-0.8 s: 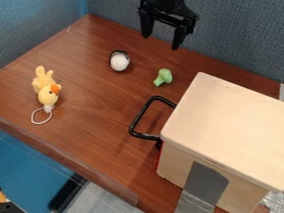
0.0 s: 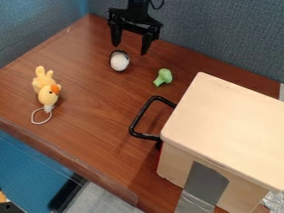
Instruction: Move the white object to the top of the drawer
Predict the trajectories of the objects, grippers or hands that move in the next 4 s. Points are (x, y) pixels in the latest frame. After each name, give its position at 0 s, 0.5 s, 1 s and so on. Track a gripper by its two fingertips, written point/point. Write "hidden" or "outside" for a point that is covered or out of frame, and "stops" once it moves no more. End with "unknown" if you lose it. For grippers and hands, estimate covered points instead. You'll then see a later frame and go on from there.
white and black plush ball: (119, 61) (120, 60) (137, 56) (177, 48) (217, 40) (223, 79) (226, 104) (226, 105) (225, 106)
black robot gripper: (115, 46)/(143, 55) (112, 57)/(136, 63) (125, 60)/(147, 65) (164, 52)/(188, 59) (203, 44)/(228, 52) (208, 81)/(233, 94) (210, 95)/(240, 114) (209, 77)/(246, 100) (208, 59)/(253, 85)

